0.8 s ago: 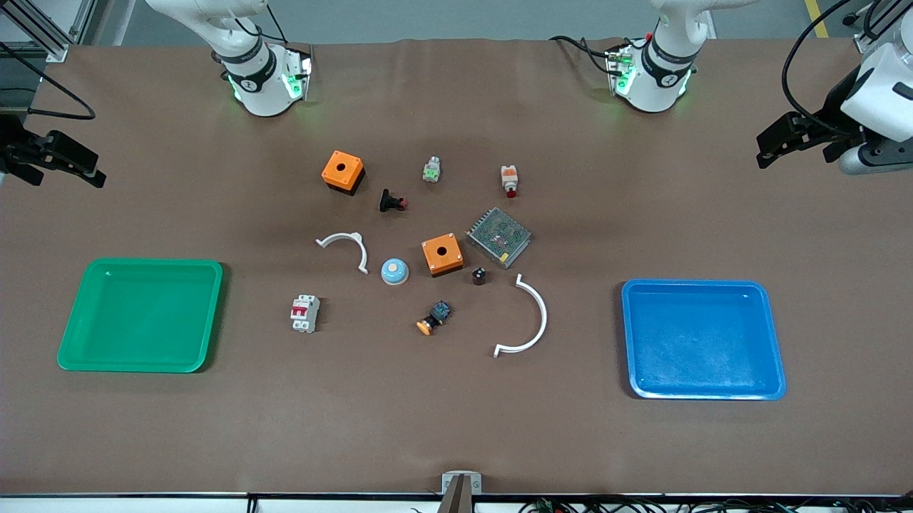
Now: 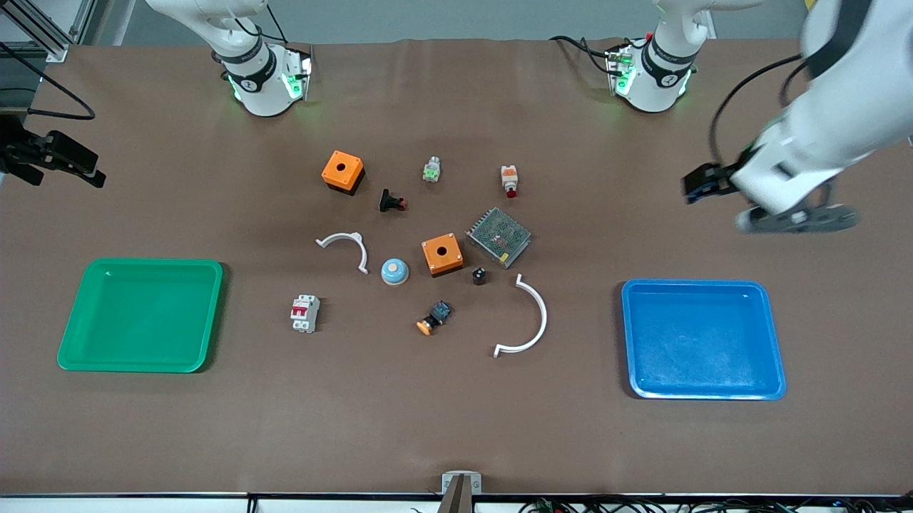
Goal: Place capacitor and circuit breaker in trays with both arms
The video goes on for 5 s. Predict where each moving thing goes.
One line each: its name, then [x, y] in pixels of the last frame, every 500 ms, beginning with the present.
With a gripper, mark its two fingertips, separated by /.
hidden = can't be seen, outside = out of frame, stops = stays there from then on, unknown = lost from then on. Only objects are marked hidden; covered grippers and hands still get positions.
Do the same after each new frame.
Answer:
small black capacitor: [479, 276] [479, 276] hidden hidden hidden hidden hidden hidden [678, 346] [686, 348] [693, 349]
white and red circuit breaker: [304, 313] [304, 313] [304, 313] [304, 313] [304, 313] [304, 313] [304, 313] [300, 314] [266, 317] [170, 322] [129, 318]
robot's left gripper: [684, 201]/[740, 200] [547, 248]/[594, 242] [482, 272]/[513, 263] [467, 276]/[492, 268] [470, 274]/[489, 268] [476, 280]/[489, 276] [554, 310]/[568, 304] [656, 336]/[670, 330] [687, 348]/[701, 343] [684, 350]/[705, 343] [717, 363]/[763, 350]
robot's right gripper: [43, 180]/[101, 182] [41, 178]/[99, 180] [52, 203]/[107, 205] [108, 273]/[157, 271] [199, 286]/[244, 290] [253, 307]/[293, 312] [283, 312]/[319, 316] [291, 315]/[316, 317] [273, 320]/[289, 322] [151, 323]/[168, 325] [121, 319]/[137, 320]

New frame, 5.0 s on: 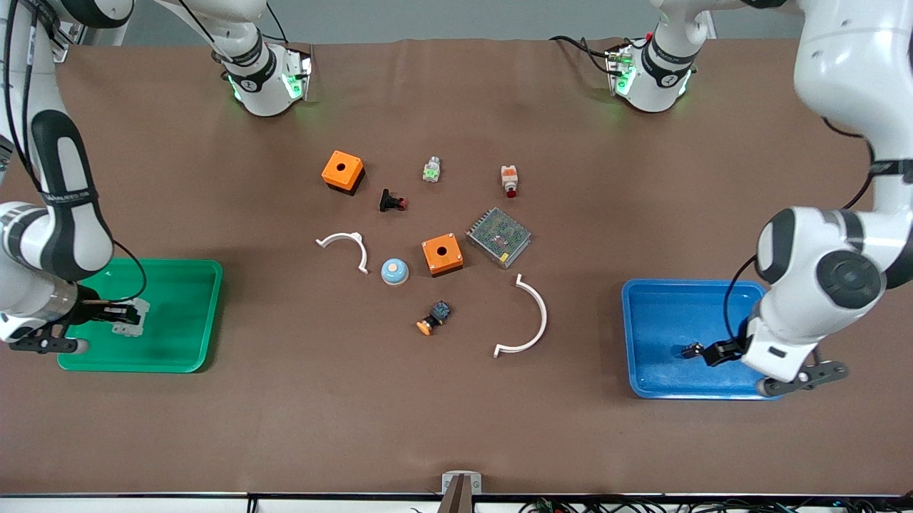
robot's left gripper: [713, 362]/[757, 350] [760, 320]/[816, 311] [797, 214]/[860, 209] [796, 176]/[859, 171] [797, 169]/[860, 164] [792, 169]/[854, 164] [791, 168]/[853, 163] [776, 169]/[837, 166] stops
robot's right gripper: [118, 319]/[135, 320] [136, 318]/[152, 319] [133, 316]/[151, 317] [121, 322]/[159, 322] [108, 321]/[151, 322] [102, 280]/[148, 283] [71, 266]/[122, 268] [74, 252]/[126, 252] [48, 211]/[105, 211] [56, 175]/[112, 174] [52, 162]/[110, 161]

